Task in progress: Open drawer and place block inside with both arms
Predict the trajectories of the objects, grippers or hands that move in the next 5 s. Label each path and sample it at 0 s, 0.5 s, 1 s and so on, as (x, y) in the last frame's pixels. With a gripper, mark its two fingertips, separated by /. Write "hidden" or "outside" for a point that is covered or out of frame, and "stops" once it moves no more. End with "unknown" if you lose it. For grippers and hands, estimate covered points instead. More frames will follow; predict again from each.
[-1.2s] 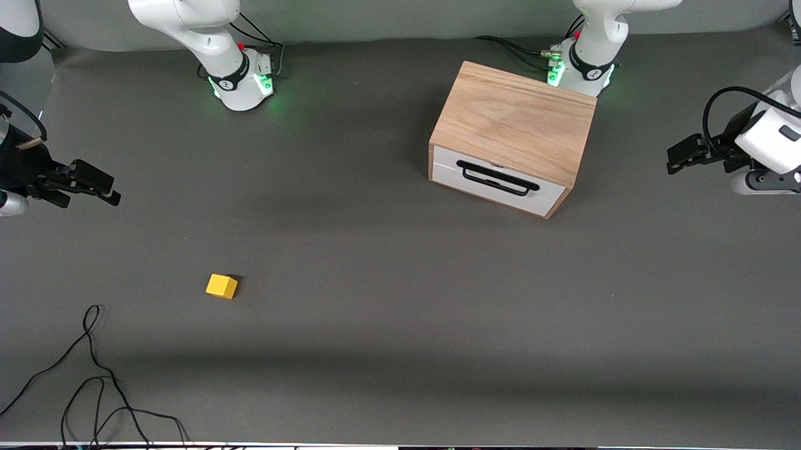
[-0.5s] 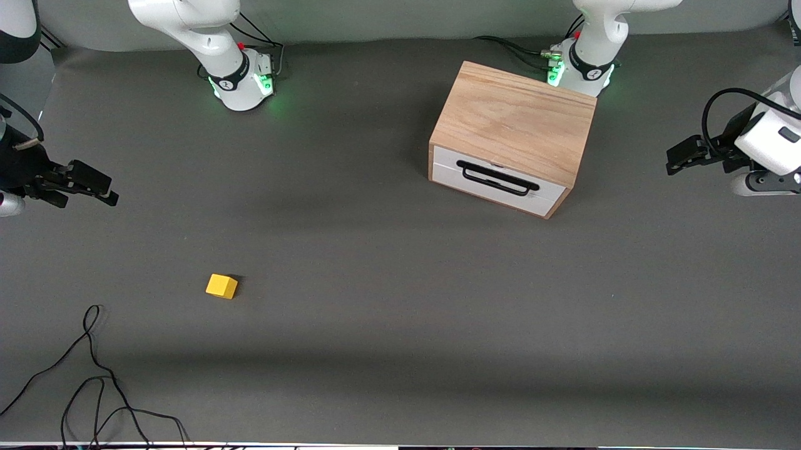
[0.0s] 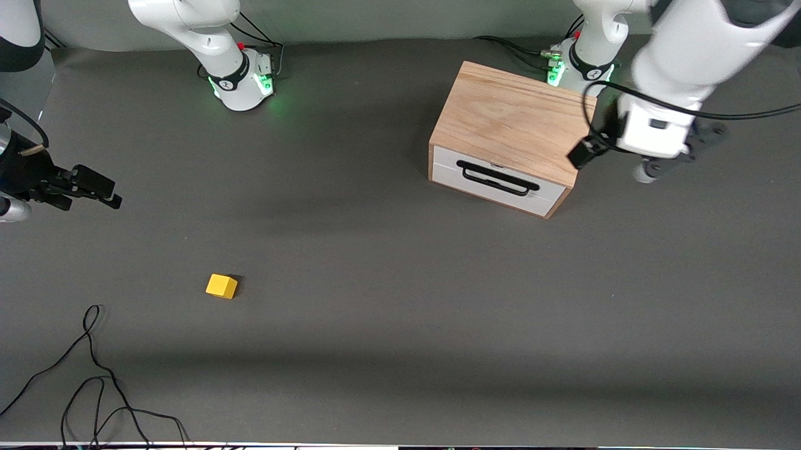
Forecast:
yellow block: (222, 286) (222, 286) (222, 286) (222, 286) (222, 286) (222, 286) (222, 286) (222, 286) (224, 286) (213, 280) (188, 269)
white-fronted wooden drawer: (506, 150) (506, 150) (506, 150) (506, 150) (506, 150) (506, 150) (506, 150) (505, 153) (503, 158) (498, 174) (496, 182)
left gripper: (119, 206)/(121, 198) (138, 234)/(141, 226) (168, 262)/(170, 254) (198, 285)/(198, 277) (219, 287)/(220, 279) (236, 290)/(237, 281) (239, 292)/(241, 283) (236, 292)/(238, 283) (232, 292)/(235, 284) (222, 288)/(223, 279) (198, 278)/(200, 269)
right gripper: (569, 155)/(578, 169) (504, 166)/(514, 170) (494, 179)/(506, 183) (489, 194)/(501, 197) (491, 195)/(501, 200) (495, 186)/(498, 195) (498, 179)/(496, 191) (497, 182)/(495, 194) (495, 189)/(493, 199) (489, 209)/(487, 219) (487, 217)/(484, 227)

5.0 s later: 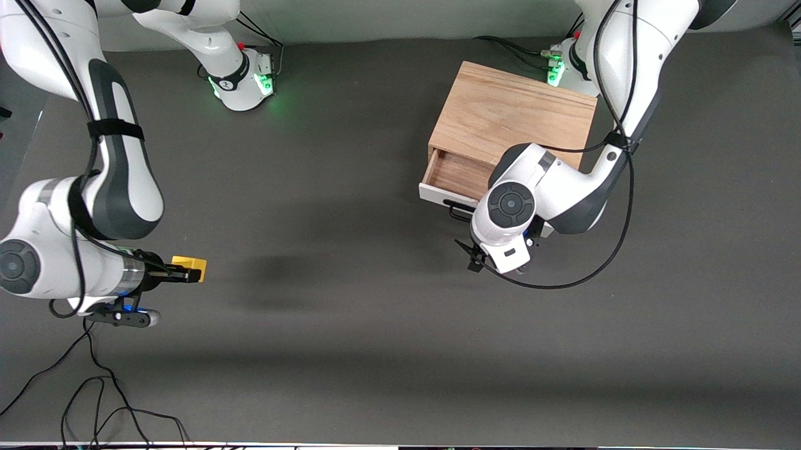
yellow block: (189, 270) (180, 264) (183, 253) (260, 241) (341, 227) (433, 212) (448, 204) (455, 198) (461, 191) stops
white-fronted wooden drawer: (496, 181) (494, 188) (488, 207) stops
left gripper: (199, 279)/(200, 270) (193, 273)/(194, 264) (197, 261)/(197, 250) (273, 247)/(274, 235) (354, 232)/(357, 217) (450, 212)/(453, 192) (468, 205)/(472, 186) (479, 199)/(481, 181) (488, 195)/(490, 177) (401, 229)/(405, 211) (288, 269)/(294, 254)
right gripper: (487, 216)/(484, 226) (485, 224)/(482, 234) (482, 250)/(479, 260) (527, 257)/(532, 268) (585, 250)/(594, 263) (681, 206)/(684, 219) (693, 191)/(695, 207) (695, 180)/(697, 198) (698, 170)/(699, 190) (697, 169)/(698, 190) (692, 167)/(693, 189)

